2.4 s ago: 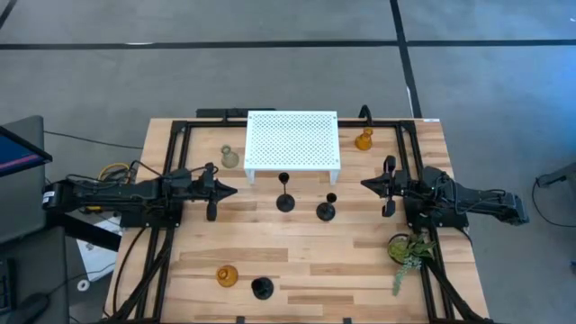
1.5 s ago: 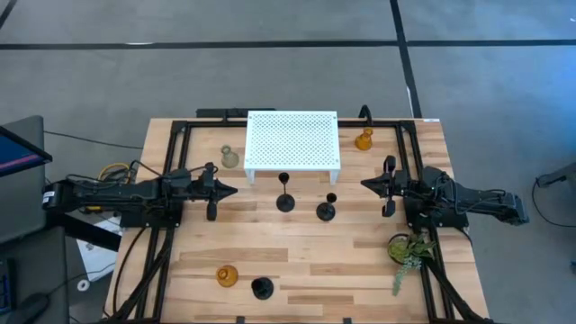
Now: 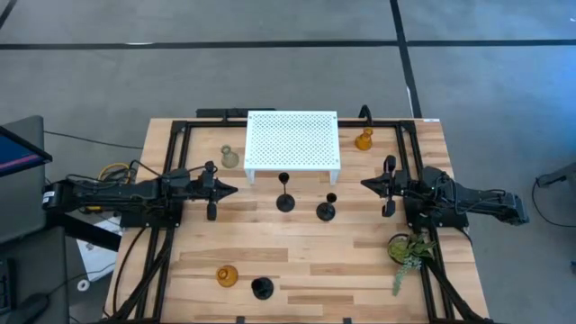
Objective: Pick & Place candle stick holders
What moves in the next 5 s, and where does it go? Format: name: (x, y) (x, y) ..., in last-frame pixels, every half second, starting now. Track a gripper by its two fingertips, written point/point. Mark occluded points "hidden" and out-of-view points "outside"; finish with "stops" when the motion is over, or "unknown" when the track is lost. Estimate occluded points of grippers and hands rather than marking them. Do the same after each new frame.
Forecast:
robot's left gripper: (238, 190)/(238, 190) (238, 189)/(238, 190) (238, 186)/(238, 186) (238, 182)/(238, 182) (239, 193)/(239, 193) (243, 201)/(243, 201) (259, 208)/(259, 208) (267, 204)/(267, 204) (272, 201)/(272, 202) (275, 193)/(275, 198) (281, 184)/(283, 194)

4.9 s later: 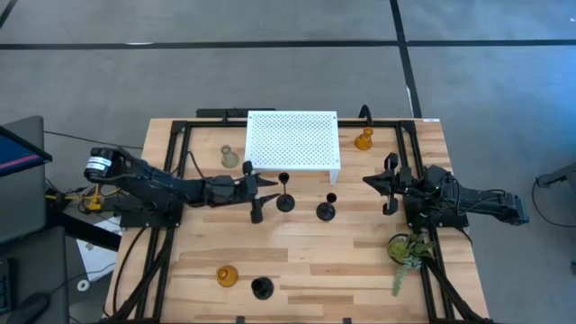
tall black candlestick holder: (285, 194) (285, 194) (284, 194) (276, 193) (268, 192) (261, 185) (259, 149) (257, 113) (260, 101) stops
robot's left gripper: (279, 183)/(280, 193) (284, 180)/(287, 189) (292, 185)/(294, 191) (293, 190)/(293, 191) (280, 188)/(280, 188) (264, 179)/(264, 179) (258, 131)/(258, 132) (258, 95)/(258, 95) (263, 87)/(264, 87) (267, 89)/(267, 90) (266, 89)/(268, 91)

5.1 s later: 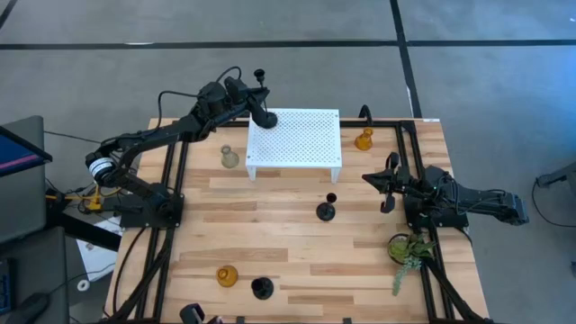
robot's left gripper: (266, 89)/(268, 91) (266, 89)/(268, 91) (266, 89)/(268, 91) (264, 87)/(270, 93) (260, 85)/(268, 94) (256, 120)/(259, 130) (247, 159)/(246, 165) (243, 217)/(242, 220) (244, 218)/(242, 220) (246, 200)/(246, 200) (235, 179)/(235, 179)

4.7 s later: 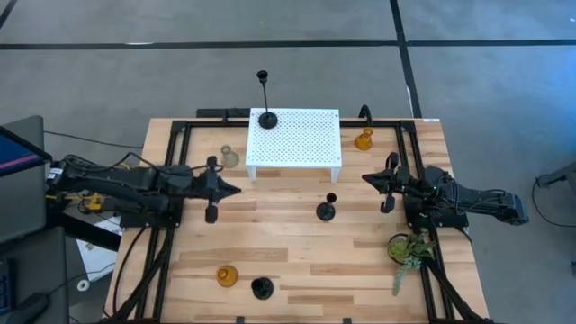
robot's left gripper: (240, 189)/(240, 189) (230, 175)/(230, 175) (222, 168)/(222, 169) (219, 171)/(219, 171) (215, 165)/(220, 167) (213, 157)/(226, 163) (222, 154)/(237, 160) (224, 148)/(241, 153) (226, 148)/(238, 151) (229, 148)/(235, 150) (225, 155)/(231, 157)

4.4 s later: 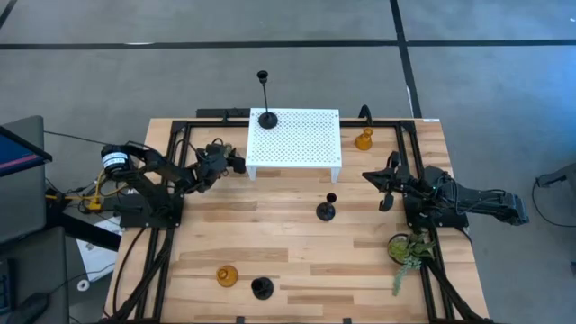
clear grey glass candle holder: (230, 156) (227, 158) (223, 160) (220, 162) (226, 151) (246, 148) (274, 142) (290, 129) (295, 130) stops
robot's left gripper: (228, 148)/(235, 150) (226, 154)/(232, 156) (221, 158)/(227, 161) (220, 153)/(225, 156) (223, 135)/(230, 139) (246, 138)/(252, 143) (280, 129)/(286, 134) (292, 119)/(297, 124) (297, 120)/(302, 125) stops

